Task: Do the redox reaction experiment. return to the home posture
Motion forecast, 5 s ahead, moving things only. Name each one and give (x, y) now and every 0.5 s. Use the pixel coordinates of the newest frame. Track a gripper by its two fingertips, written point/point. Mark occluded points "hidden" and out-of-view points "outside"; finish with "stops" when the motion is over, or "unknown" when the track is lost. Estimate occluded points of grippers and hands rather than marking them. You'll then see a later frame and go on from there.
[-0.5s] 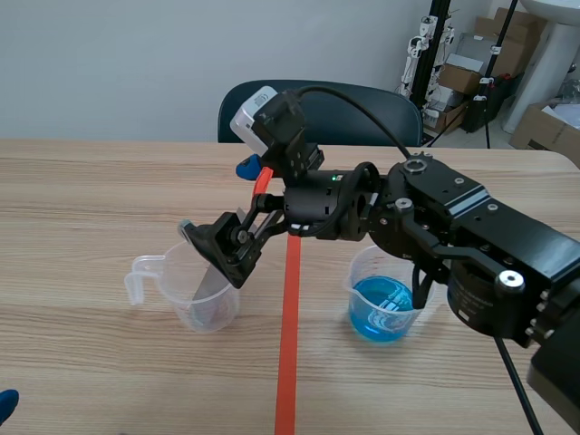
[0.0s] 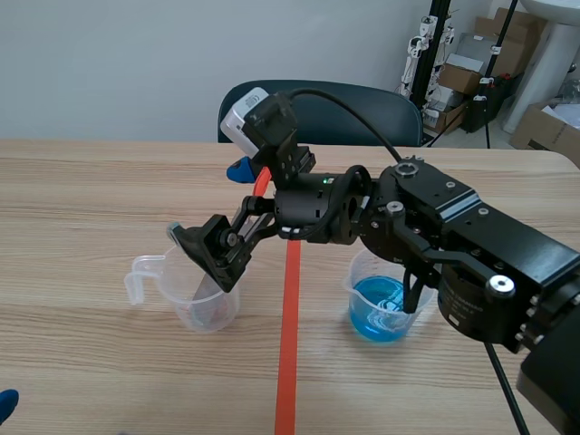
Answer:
robot's left gripper: (20, 403)/outside (19, 403)/outside (15, 404)/outside outside outside outside outside/(45, 254) (2, 158)/(51, 244) (28, 190)/(70, 274) stops
robot's right gripper: (180, 222)/(235, 172) (182, 225)/(236, 173) (152, 100)/(224, 39) (248, 16)/outside (405, 75)/(491, 12) (449, 136)/(544, 66) (465, 236)/(557, 139) (464, 246)/(554, 143) stops

